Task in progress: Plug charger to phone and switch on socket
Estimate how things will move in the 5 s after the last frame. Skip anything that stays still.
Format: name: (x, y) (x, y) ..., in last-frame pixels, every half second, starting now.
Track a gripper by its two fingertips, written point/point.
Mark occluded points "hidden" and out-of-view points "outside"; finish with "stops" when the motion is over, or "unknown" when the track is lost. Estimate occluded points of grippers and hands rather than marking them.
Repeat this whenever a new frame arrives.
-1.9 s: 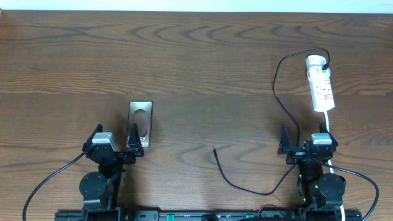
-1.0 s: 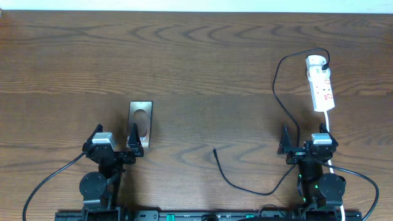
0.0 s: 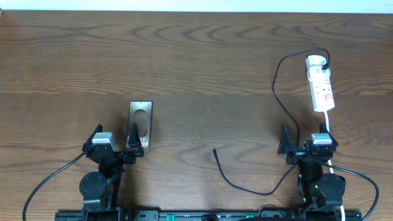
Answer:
robot's left gripper: (103, 127)/(136, 127) (103, 127)/(136, 127) (94, 124)/(127, 121) (88, 80)/(124, 72) (110, 102)/(140, 94) (122, 110)/(149, 108) (129, 117)/(156, 117) (128, 117)/(155, 117) (130, 120)/(156, 119) (128, 114)/(155, 114) (126, 116)/(153, 116)

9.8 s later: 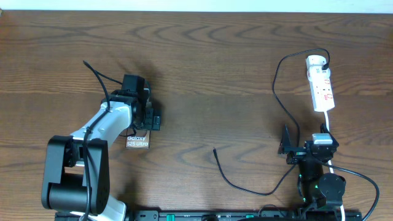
Galaxy smartphone: (139, 125) (139, 125) (140, 125) (140, 125) (140, 125) (142, 106) (144, 83) (145, 71) (146, 69) (146, 68) (140, 78)
robot's left gripper: (129, 122)/(156, 124) (130, 122)/(155, 124) (131, 122)/(153, 124) (132, 122)/(152, 124) (132, 122)/(152, 124) (132, 121)/(152, 123) (126, 84)/(150, 83) (144, 71)/(150, 54) (150, 80)/(139, 53) (152, 81)/(139, 54) (142, 88)/(134, 62)

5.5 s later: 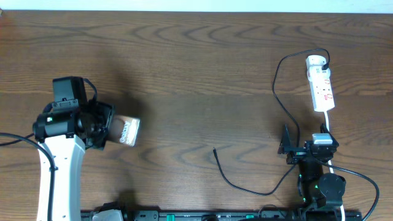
Galaxy smartphone: (117, 128) (111, 139) (114, 134) (117, 130) (122, 128) (127, 125) (135, 122) stops
robot's left gripper: (101, 137)/(109, 114) (97, 147)/(106, 124) (99, 141)/(108, 119) (102, 138)/(111, 116) (111, 138)/(115, 115) (119, 137)/(115, 114) (130, 135)/(123, 113) (131, 135)/(124, 113) (136, 135)/(128, 113) (133, 138)/(126, 116) (131, 135)/(126, 112)
robot's right gripper: (286, 125)/(320, 125) (286, 125)/(320, 125) (290, 119)/(327, 118) (246, 60)/(263, 44) (202, 65)/(204, 71) (163, 88)/(169, 93) (145, 104)/(153, 107) (136, 114)/(146, 115) (131, 119)/(142, 120) stops

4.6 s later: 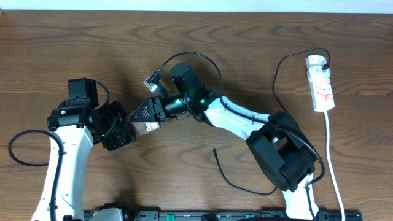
Galaxy smartphone: (137, 124) (136, 123) (136, 122) (136, 122) (135, 122) (135, 122) (135, 122) (135, 122) (137, 120) (148, 106) (161, 90)
robot's left gripper: (133, 138)/(126, 116) (131, 135)/(126, 112) (131, 135)/(126, 112) (131, 135)/(126, 112) (131, 135)/(126, 112) (131, 135)/(126, 112) (131, 135)/(126, 112) (132, 137)/(127, 109) (134, 137)/(130, 108) (131, 126)/(130, 96) (125, 113)/(129, 85)
robot's right gripper: (132, 119)/(141, 119) (132, 120)/(141, 120) (133, 119)/(140, 119) (131, 123)/(136, 123) (133, 122)/(135, 122) (134, 122)/(134, 122) (134, 122)/(134, 122) (134, 122)/(134, 122) (134, 121)/(135, 121) (151, 101)/(151, 101) (164, 88)/(164, 89)

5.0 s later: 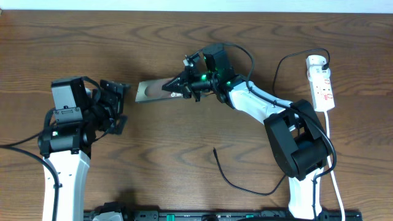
Galaxy smartphone: (161, 90) (151, 72) (147, 72) (137, 75) (130, 76) (131, 75) (131, 75) (130, 75) (131, 73) stops
robot's left gripper: (125, 113)/(129, 85) (124, 104)/(128, 77) (128, 90)/(129, 62) (129, 87)/(129, 59) (133, 80)/(133, 60) (131, 77)/(131, 63) (130, 74)/(131, 66) (130, 74)/(130, 66) (129, 71)/(130, 64) (129, 70)/(129, 64) (128, 67)/(128, 57)
robot's right gripper: (164, 88)/(164, 89) (156, 71)/(156, 71) (153, 72)/(153, 72) (143, 74)/(143, 74) (133, 75)/(133, 75) (133, 74)/(133, 75) (134, 74)/(134, 74) (134, 73)/(134, 74) stops

